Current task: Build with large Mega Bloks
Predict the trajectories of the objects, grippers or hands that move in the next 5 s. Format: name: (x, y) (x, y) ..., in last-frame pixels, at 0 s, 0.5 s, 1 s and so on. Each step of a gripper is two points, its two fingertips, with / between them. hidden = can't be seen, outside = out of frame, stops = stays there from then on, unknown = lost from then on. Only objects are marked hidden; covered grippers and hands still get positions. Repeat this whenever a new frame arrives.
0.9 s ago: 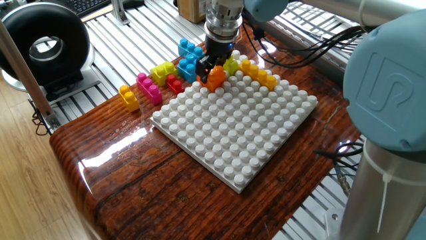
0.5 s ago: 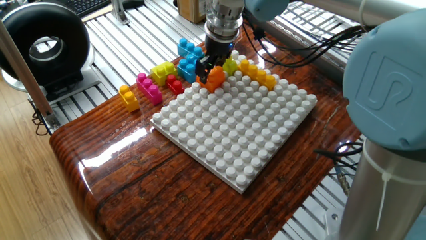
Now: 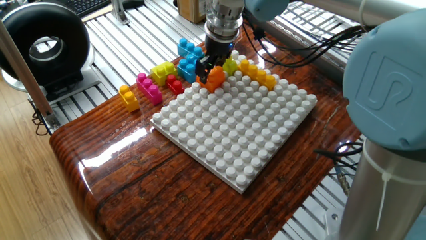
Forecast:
gripper: (203, 82)/(218, 72) (203, 82)/(217, 72) (202, 82)/(217, 71) (204, 78)/(217, 69) (207, 74)/(217, 67) (207, 74)/(217, 67) (207, 76)/(221, 66) (208, 81)/(222, 71) (207, 85)/(219, 76) (208, 85)/(215, 80) (207, 85)/(216, 79)

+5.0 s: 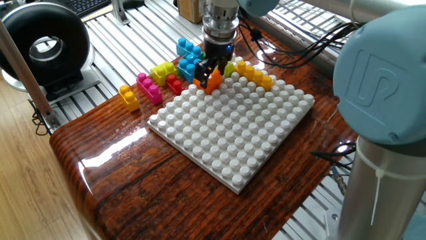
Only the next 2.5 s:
gripper: (203, 87)/(220, 75) (204, 88)/(220, 74) (206, 84)/(221, 72) (218, 68)/(222, 65) (227, 54)/(227, 54) (224, 50)/(224, 49)

